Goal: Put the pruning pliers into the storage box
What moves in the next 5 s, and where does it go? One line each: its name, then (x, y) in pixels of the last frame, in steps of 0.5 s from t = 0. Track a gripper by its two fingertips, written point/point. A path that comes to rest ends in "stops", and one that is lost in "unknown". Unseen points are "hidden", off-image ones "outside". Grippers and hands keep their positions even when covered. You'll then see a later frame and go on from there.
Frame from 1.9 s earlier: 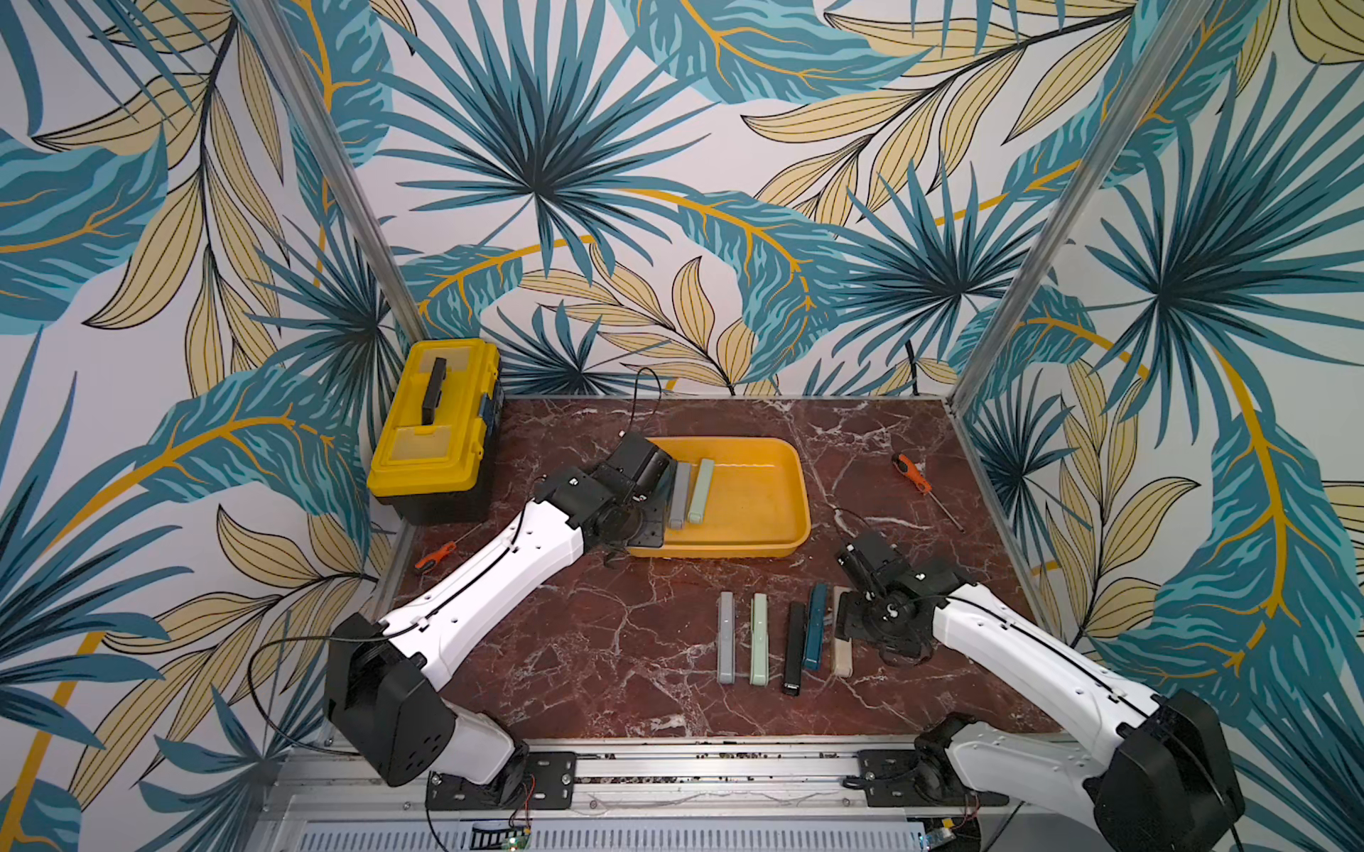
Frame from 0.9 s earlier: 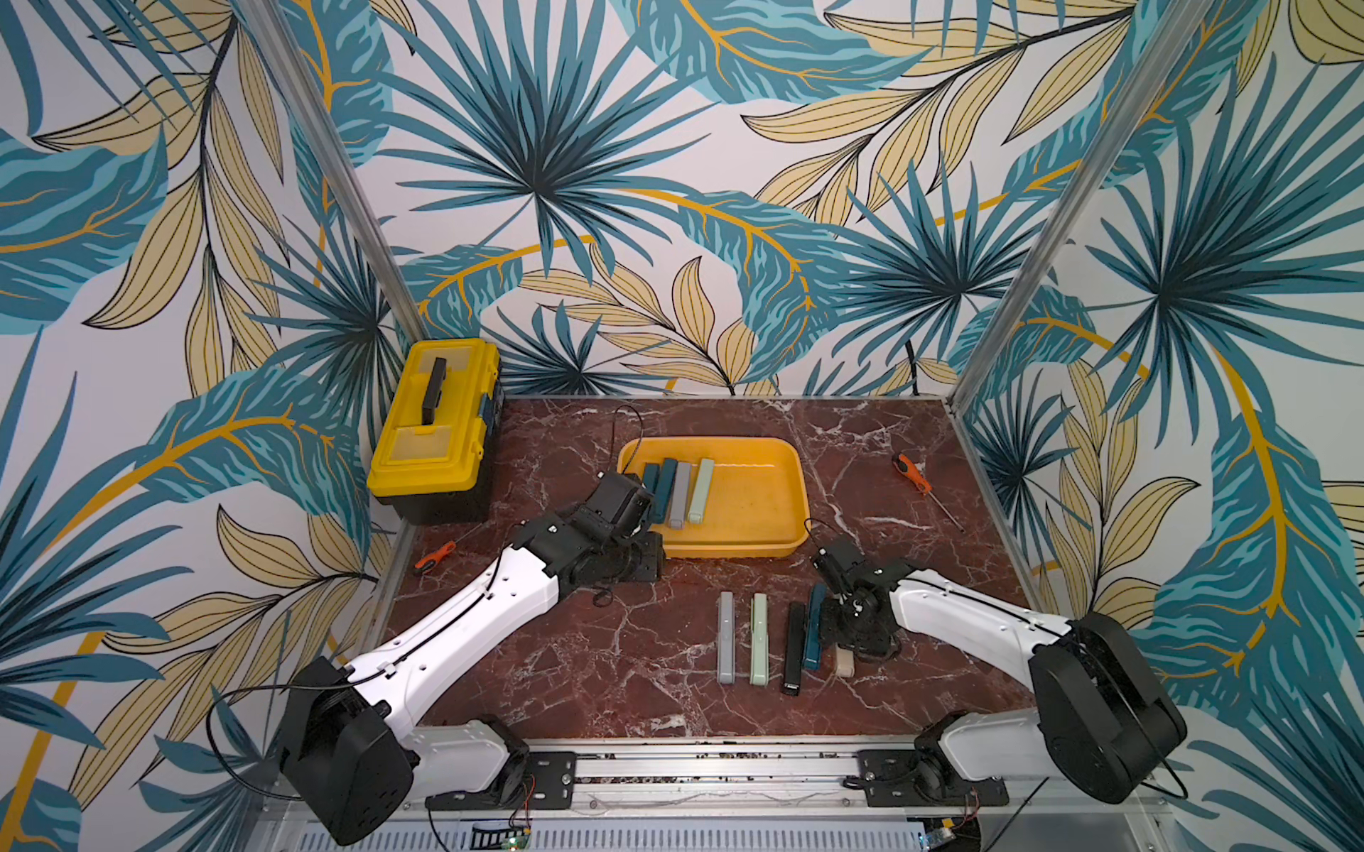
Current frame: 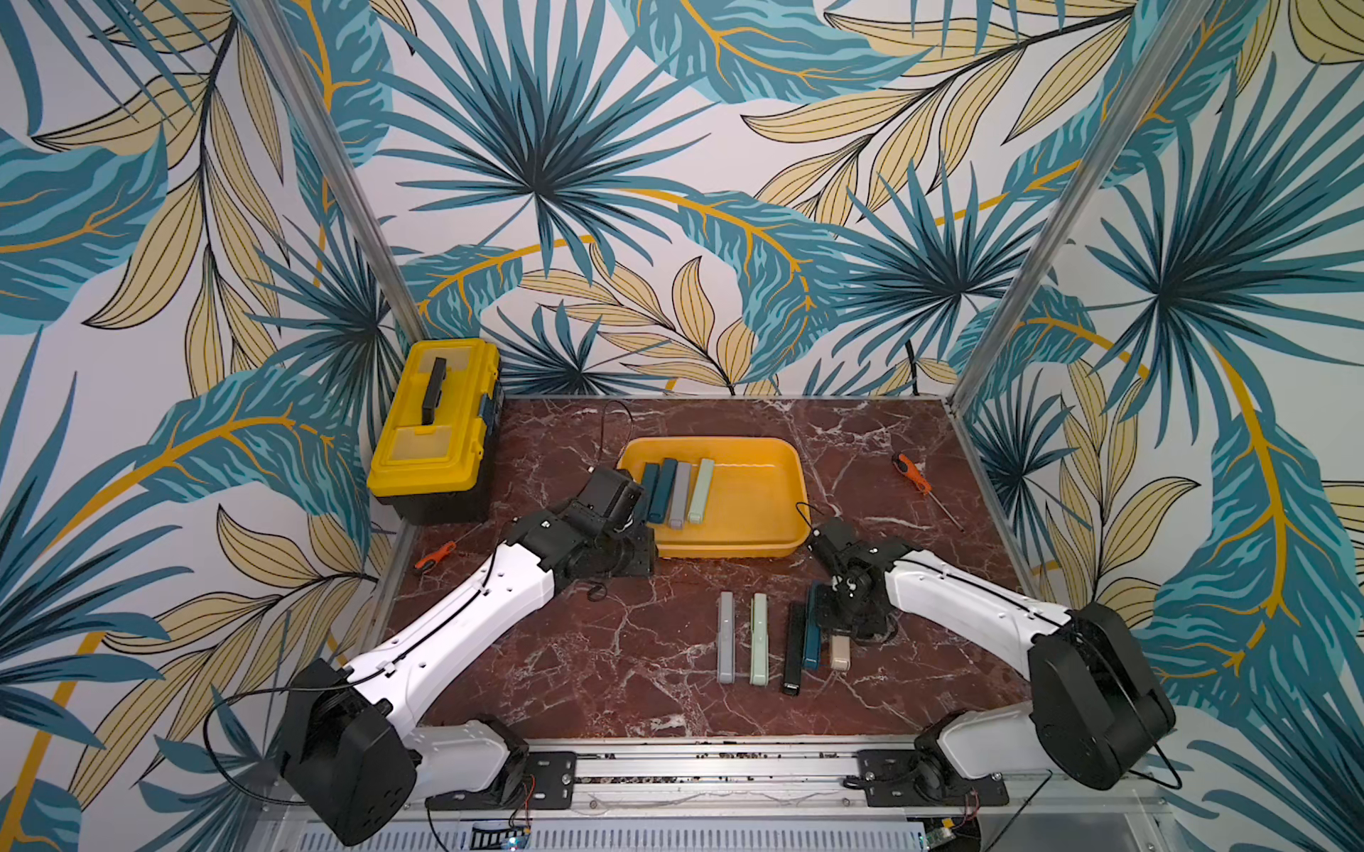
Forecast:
beige pruning pliers: (840, 628) (813, 532) (769, 499) (739, 485) (727, 490) stops
robot's right gripper: (829, 628)/(845, 630) (801, 501)/(818, 502) (747, 481)/(762, 480) (722, 481)/(736, 481) (717, 493)/(731, 494) (709, 496)/(727, 497) (713, 491)/(733, 492) (743, 477)/(766, 478) (809, 551)/(843, 554) (802, 592)/(835, 600) (799, 597)/(831, 605)

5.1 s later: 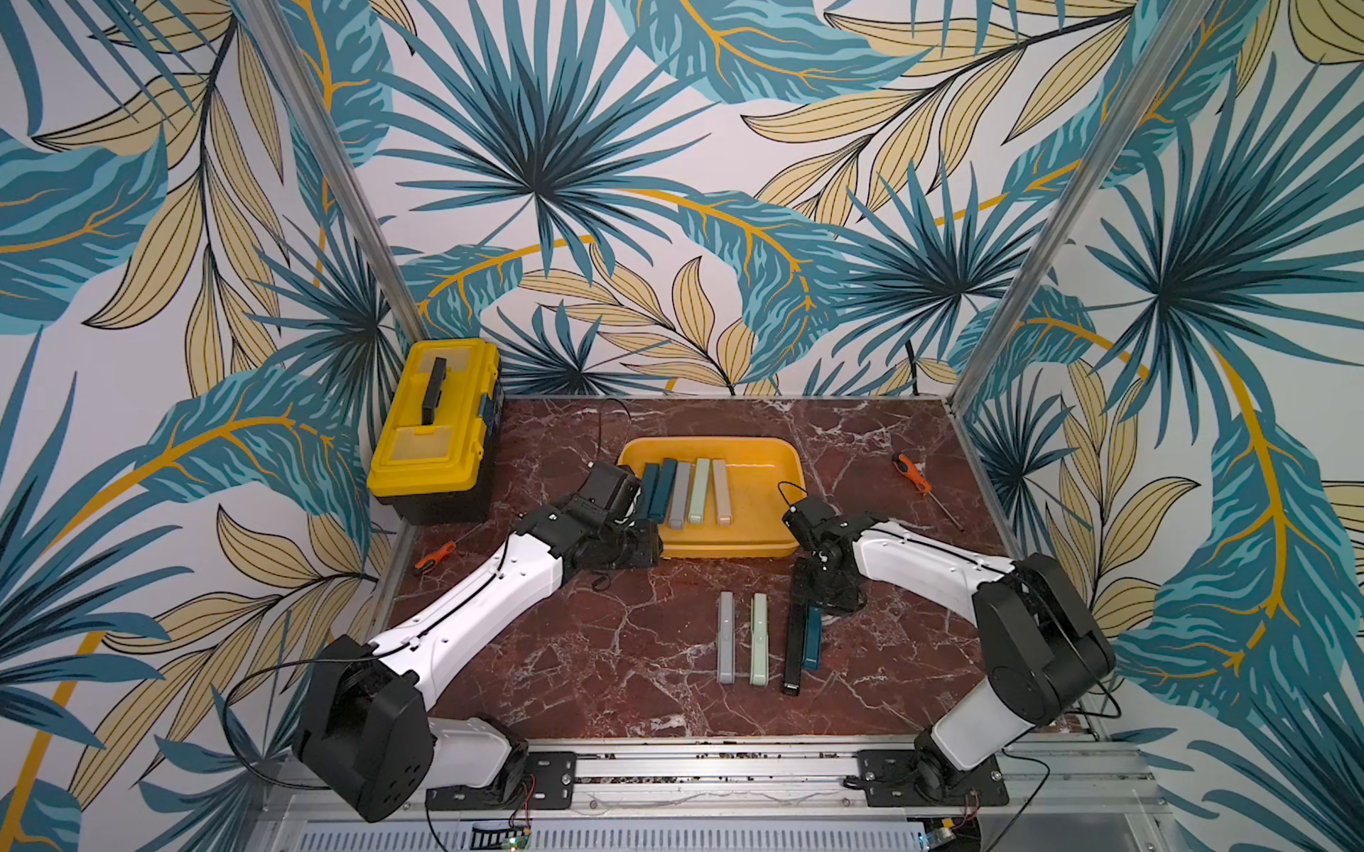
teal pruning pliers: (814, 624) (814, 624) (814, 624) (814, 624) (812, 626) (808, 560) (769, 495) (752, 490) (745, 502) (738, 499) (731, 492)
robot's right gripper: (798, 598)/(830, 606) (800, 604)/(830, 612) (803, 605)/(833, 612) (805, 606)/(824, 612) (807, 606)/(822, 610) (797, 537)/(813, 540) (760, 461)/(774, 461) (741, 473)/(754, 473) (732, 489)/(745, 489) (728, 484)/(740, 485) (722, 479)/(734, 481)

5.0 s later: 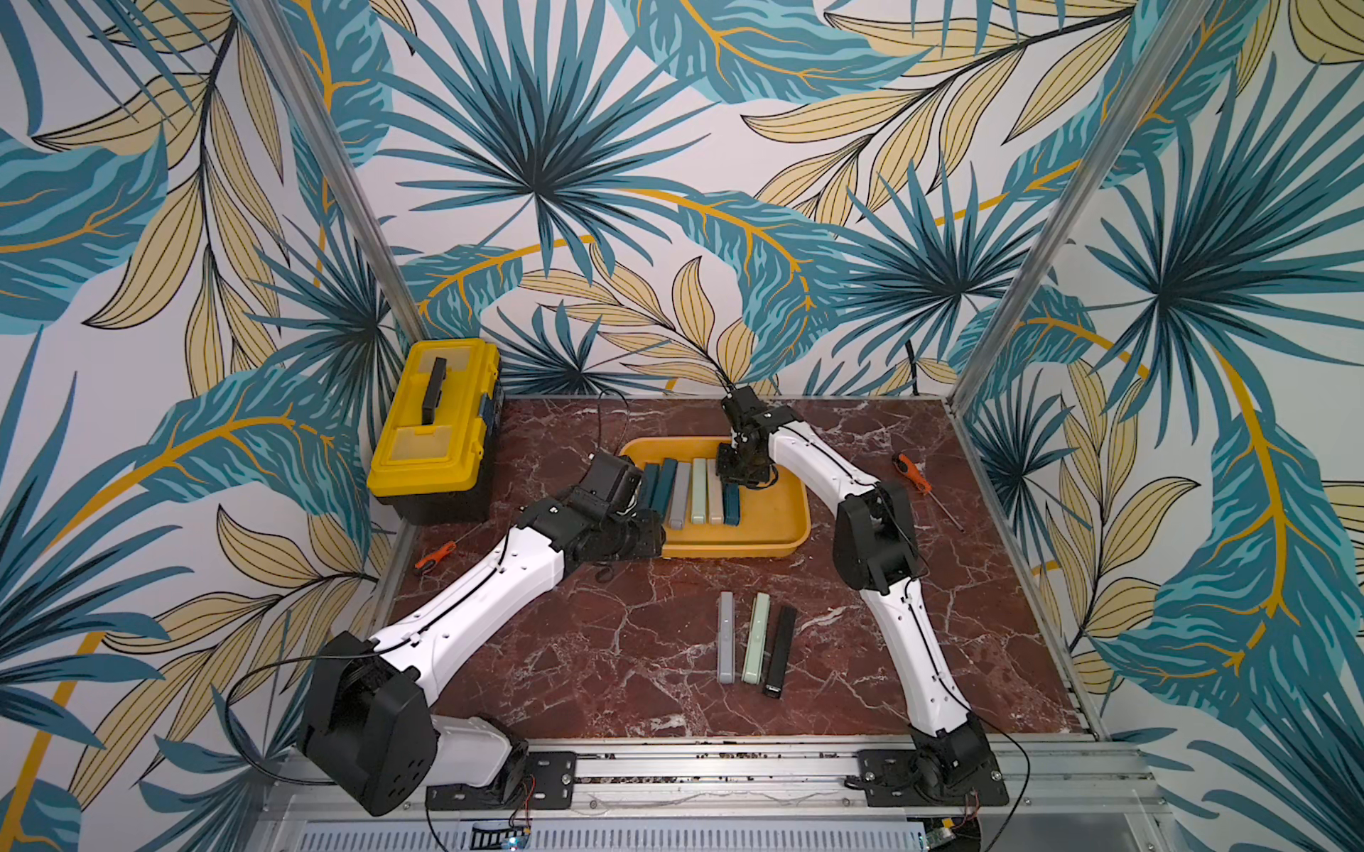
black pruning pliers: (780, 650) (780, 650) (780, 650) (780, 650) (780, 650) (780, 650) (780, 650) (781, 650) (788, 623) (793, 522) (773, 504)
robot's right gripper: (722, 478)/(734, 480) (717, 474)/(741, 478) (741, 446)/(767, 449) (792, 517)/(826, 519) (791, 613)/(827, 620) (769, 623)/(804, 632) (772, 631)/(805, 640) (773, 638)/(800, 645) (774, 614)/(789, 617) (780, 498)/(796, 499) (756, 481)/(770, 481)

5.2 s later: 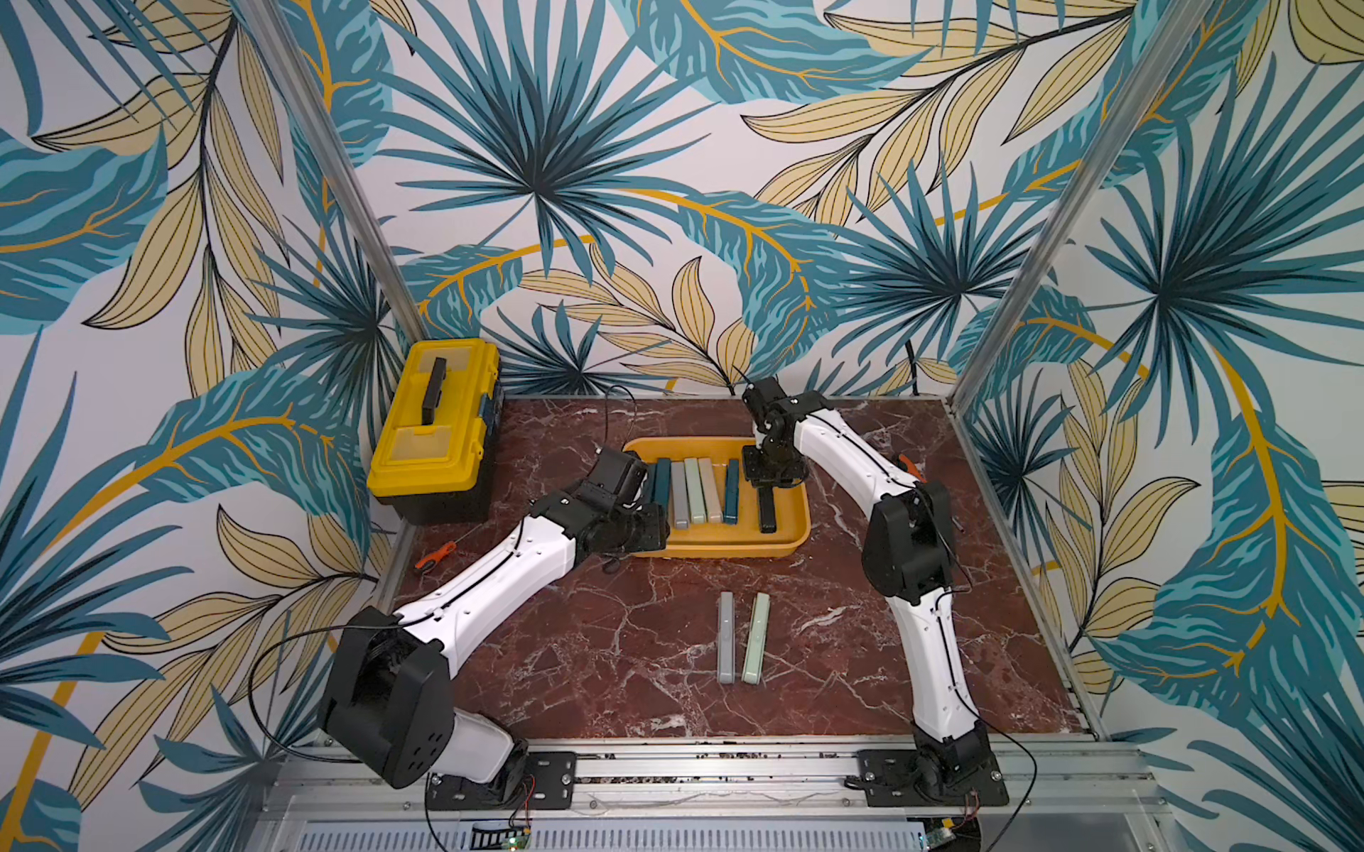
light green pruning pliers: (757, 639) (757, 639) (757, 639) (757, 639) (757, 639) (757, 639) (757, 639) (757, 639) (757, 639) (758, 621) (757, 566)
robot's right gripper: (755, 484)/(768, 483) (743, 486)/(756, 486) (735, 484)/(749, 485) (738, 478)/(758, 479) (760, 431)/(784, 433) (805, 534)/(835, 536) (762, 601)/(792, 604) (745, 621)/(776, 625) (744, 632)/(773, 635) (751, 633)/(768, 635) (740, 569)/(756, 569)

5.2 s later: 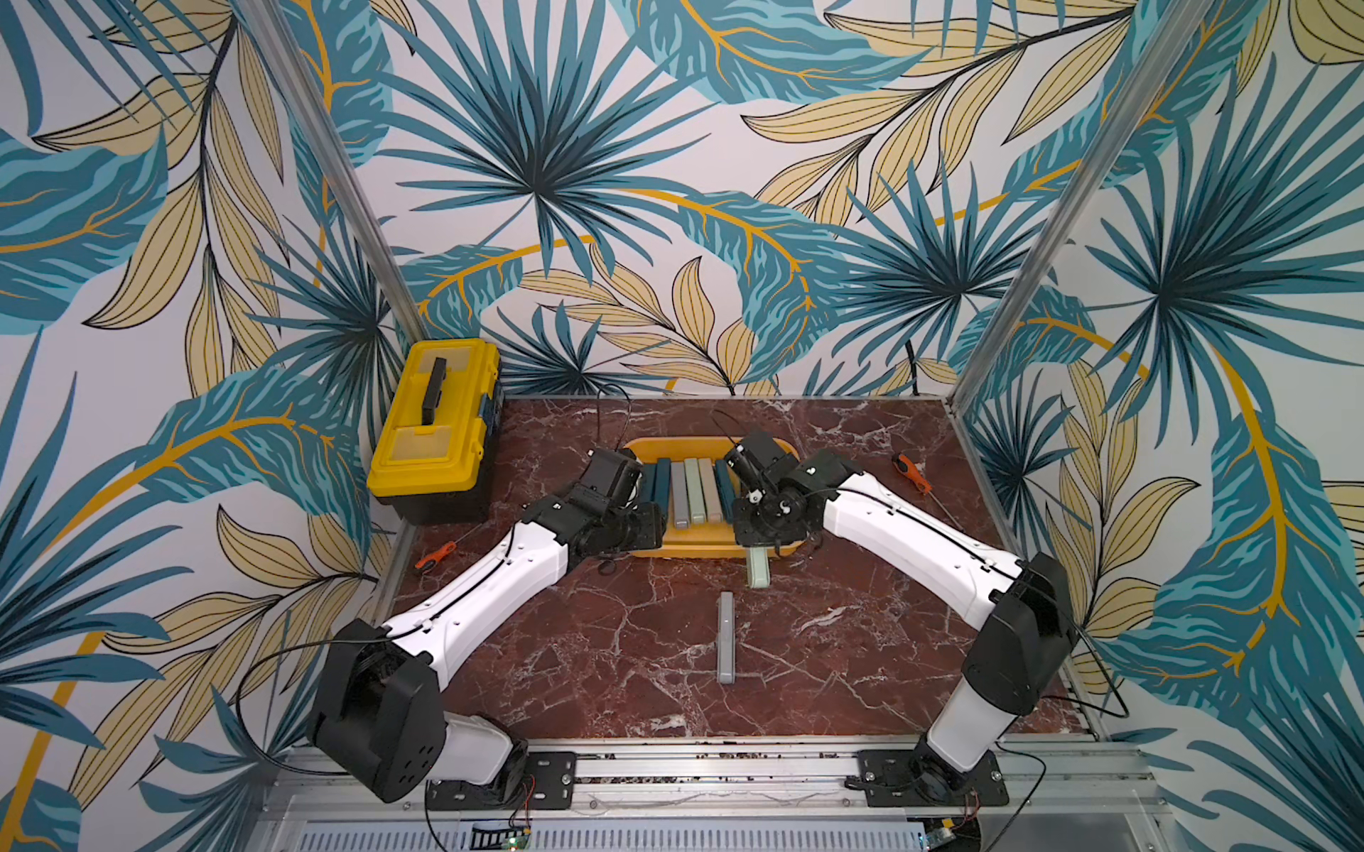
light green pruning pliers: (757, 547) (763, 488) stops
robot's right gripper: (744, 534)/(760, 533) (753, 469)/(767, 467) (759, 477)/(773, 476) (754, 485)/(767, 483) (744, 479)/(760, 479) (740, 477)/(763, 477) (744, 469)/(767, 469) (760, 450)/(786, 451) (749, 553)/(779, 552) (713, 626)/(744, 626) (711, 638)/(743, 640)

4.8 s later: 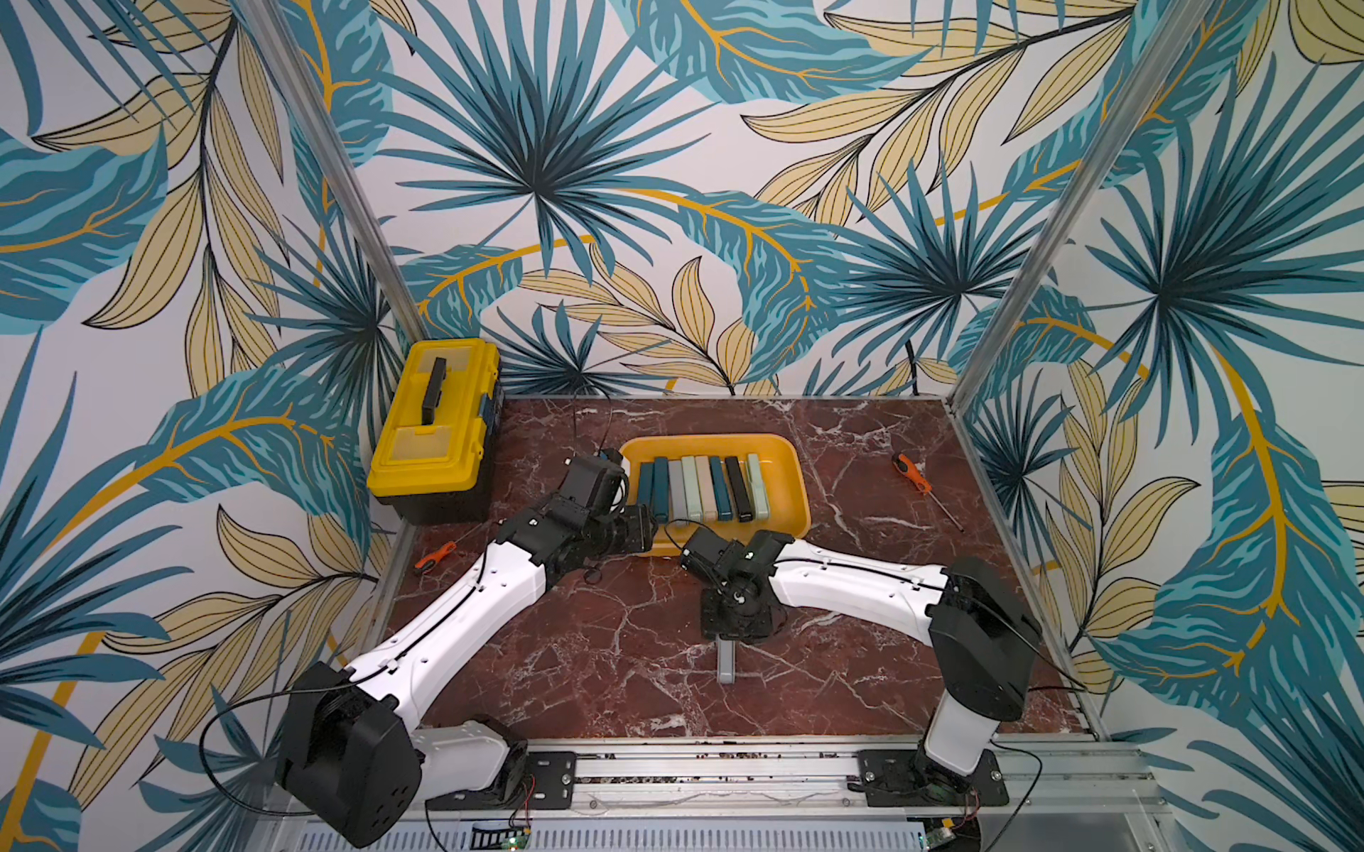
grey pruning pliers: (727, 637) (727, 637) (727, 637) (727, 637) (727, 637) (727, 637) (728, 637) (731, 629) (743, 567) (766, 492) (771, 479)
robot's right gripper: (709, 634)/(740, 635) (708, 643)/(739, 645) (714, 645)/(737, 646) (715, 587)/(733, 587) (723, 619)/(754, 619) (710, 635)/(742, 637) (718, 642)/(739, 643) (720, 638)/(736, 638) (733, 555)/(749, 555) (753, 482)/(767, 481) (766, 472)/(779, 471)

